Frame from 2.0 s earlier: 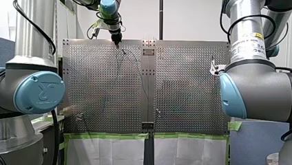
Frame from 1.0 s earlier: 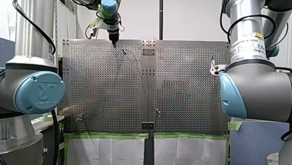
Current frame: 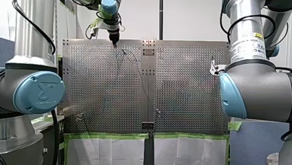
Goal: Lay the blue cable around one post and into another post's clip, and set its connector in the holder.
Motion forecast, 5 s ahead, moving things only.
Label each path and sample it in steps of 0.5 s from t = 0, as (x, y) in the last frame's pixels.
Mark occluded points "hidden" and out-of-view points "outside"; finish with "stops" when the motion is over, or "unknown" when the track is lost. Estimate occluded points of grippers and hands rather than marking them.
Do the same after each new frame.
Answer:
robot's left gripper: (116, 42) (117, 43) (123, 49) (127, 72) (125, 87) (122, 94) (119, 102) (114, 109) (112, 112) (116, 106) (118, 100)

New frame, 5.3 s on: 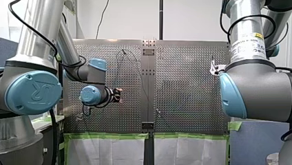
robot's left gripper: (119, 96) (119, 90) (120, 86) stops

